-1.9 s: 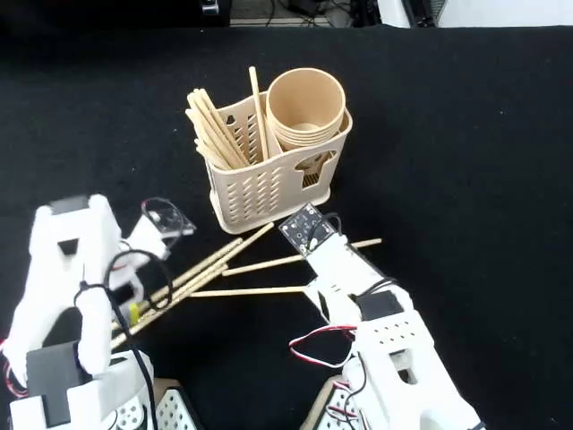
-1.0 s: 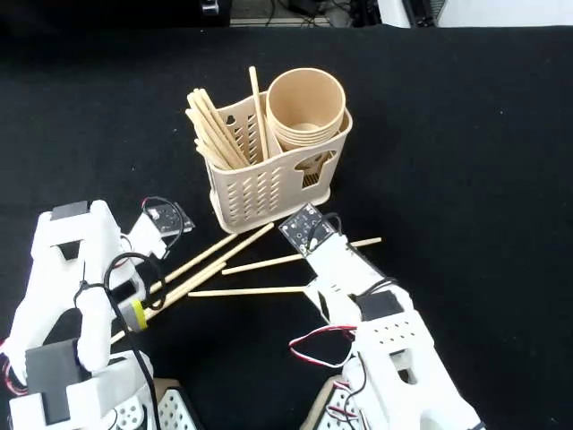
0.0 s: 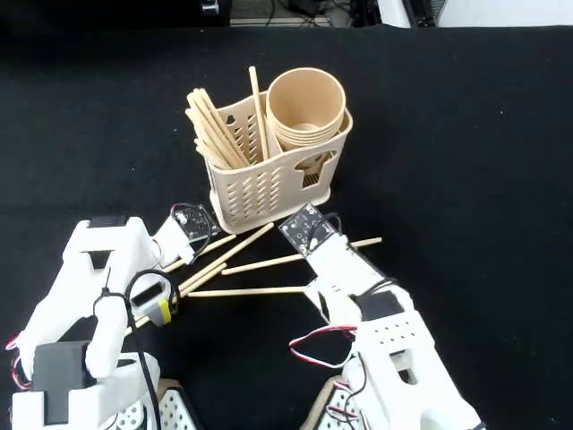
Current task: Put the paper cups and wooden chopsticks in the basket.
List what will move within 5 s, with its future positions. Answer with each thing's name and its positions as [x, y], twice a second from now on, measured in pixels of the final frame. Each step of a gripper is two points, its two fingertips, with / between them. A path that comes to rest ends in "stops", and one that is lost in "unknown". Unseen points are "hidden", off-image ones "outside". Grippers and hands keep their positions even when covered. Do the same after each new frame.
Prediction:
wooden chopstick: [203, 270] [203, 270] [201, 265] [201, 273] [204, 279] [155, 220] [69, 120] [165, 51] [218, 64] [221, 93] [232, 124]
wooden chopstick: [157, 310] [157, 310] [152, 305] [146, 312] [138, 316] [114, 256] [82, 156] [184, 82] [224, 92] [224, 111] [223, 132]
left gripper: [166, 317]/[140, 289] [167, 314]/[143, 287] [162, 299]/[155, 290] [157, 308]/[150, 299] [151, 314]/[144, 305] [126, 252]/[117, 248] [89, 146]/[76, 150] [188, 69]/[175, 74] [228, 76]/[217, 78] [235, 95]/[219, 96] [222, 109]/[197, 108]
right gripper: [329, 278]/[344, 267] [329, 278]/[344, 267] [329, 278]/[344, 267] [329, 278]/[344, 267] [336, 265]/[350, 257] [346, 250]/[359, 245] [355, 239]/[366, 236] [357, 235]/[369, 234] stops

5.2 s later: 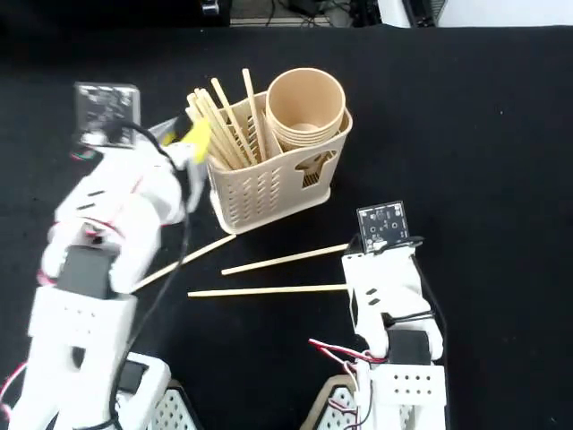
wooden chopstick: [161, 275] [161, 275] [161, 275] [189, 300] [205, 314] [202, 313] stops
wooden chopstick: [270, 290] [270, 290] [270, 290] [274, 292] [276, 294] [276, 294] [276, 294] [276, 287] [267, 269] [260, 259] [258, 257]
left gripper: [206, 118]/[182, 116] [175, 191]/[157, 187] [143, 263]/[133, 257] [184, 291]/[175, 284] [212, 308]/[202, 299] [221, 309]/[205, 295] [229, 310]/[208, 292] [227, 305]/[206, 286] [228, 304]/[212, 286] [231, 303]/[212, 283] [231, 298]/[211, 278]

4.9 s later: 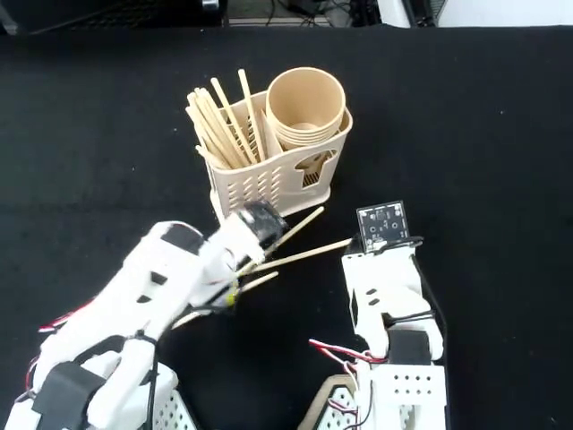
wooden chopstick: [202, 311] [196, 300] [196, 297] [195, 297] [192, 281] stops
wooden chopstick: [259, 257] [257, 254] [257, 254] [263, 258] [262, 256] [270, 241] [268, 228] [297, 193] [277, 148] [242, 103] [218, 77]
left gripper: [232, 299]/[211, 279] [227, 291]/[210, 273] [231, 290]/[212, 272] [233, 286]/[224, 275] [229, 284]/[221, 273] [226, 274]/[219, 265] [225, 265]/[217, 256] [256, 238]/[247, 229] [254, 189]/[244, 183] [242, 135]/[230, 133] [233, 105]/[221, 106]
right gripper: [357, 235]/[369, 234] [357, 235]/[369, 234] [357, 235]/[369, 234] [357, 235]/[369, 234] [357, 235]/[369, 234] [358, 234]/[369, 234] [398, 226]/[407, 227] [408, 221]/[417, 223] stops

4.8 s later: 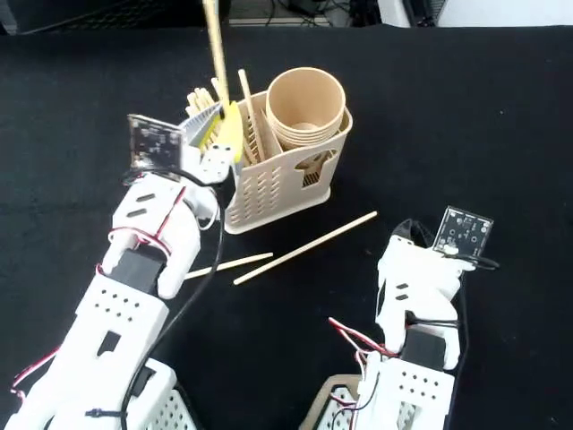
wooden chopstick: [192, 277] [192, 277] [192, 277] [192, 277] [192, 277] [192, 277] [194, 278] [207, 284] [217, 289] [221, 292] [224, 295]
wooden chopstick: [221, 76] [214, 78] [221, 108] [228, 128] stops
left gripper: [235, 102]/[222, 103] [231, 109]/[219, 111] [232, 113]/[218, 115] [165, 138]/[147, 142] [110, 222]/[95, 224] [107, 283]/[95, 281] [146, 291]/[135, 286] [195, 288]/[184, 282] [198, 285]/[188, 279] [178, 280]/[167, 275] [157, 275]/[146, 271]
right gripper: [407, 220]/[416, 222] [407, 220]/[416, 222] [398, 219]/[407, 221] [391, 219]/[400, 220] [391, 219]/[400, 220] [391, 219]/[400, 220] [391, 219]/[400, 220] [391, 219]/[400, 220] [384, 227]/[393, 227] [371, 242]/[381, 239] [359, 256]/[369, 251]

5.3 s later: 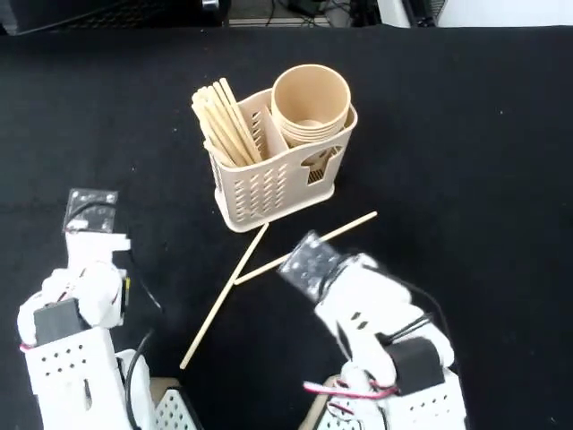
wooden chopstick: [305, 248] [305, 248] [305, 248] [309, 255] [314, 262] [306, 246] [252, 139] [247, 118] [253, 118] stops
left gripper: [125, 287]/[114, 286] [124, 302]/[112, 302] [124, 302]/[112, 302] [124, 302]/[112, 302] [124, 302]/[112, 302] [124, 302]/[112, 302] [124, 302]/[112, 302] [128, 302]/[116, 302] [133, 303]/[121, 303] [163, 306]/[143, 298] [202, 314]/[182, 300]
right gripper: [326, 282]/[335, 271] [283, 296]/[288, 268] [263, 283]/[268, 250] [262, 273]/[266, 248] [261, 263]/[265, 247] [255, 232]/[259, 222] [228, 115]/[238, 106] [233, 81]/[259, 66] [244, 69]/[290, 47] [355, 73]/[408, 56] [393, 84]/[452, 75]

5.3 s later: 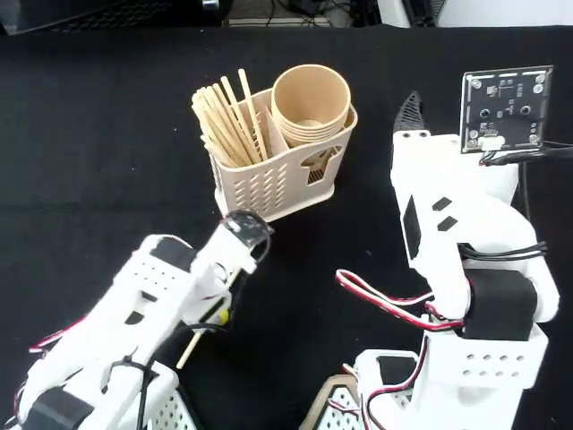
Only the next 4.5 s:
wooden chopstick: [223, 296] [223, 296] [227, 298] [231, 296] [235, 294] [241, 262] [206, 141] [191, 78] [229, 82] [229, 114]
left gripper: [226, 318]/[205, 301] [220, 321]/[202, 306] [227, 339]/[205, 318] [226, 326]/[210, 310] [224, 313]/[214, 302] [223, 284]/[215, 275] [193, 176]/[181, 171] [205, 92]/[192, 92] [236, 99]/[224, 100] [209, 95]/[192, 98]
right gripper: [415, 90]/[479, 87] [413, 96]/[475, 90] [413, 96]/[475, 90] [413, 107]/[470, 102] [413, 118]/[466, 113] [435, 132]/[480, 134] [464, 173]/[497, 178] [427, 219]/[444, 222] [398, 218]/[409, 220] [389, 219]/[400, 220]

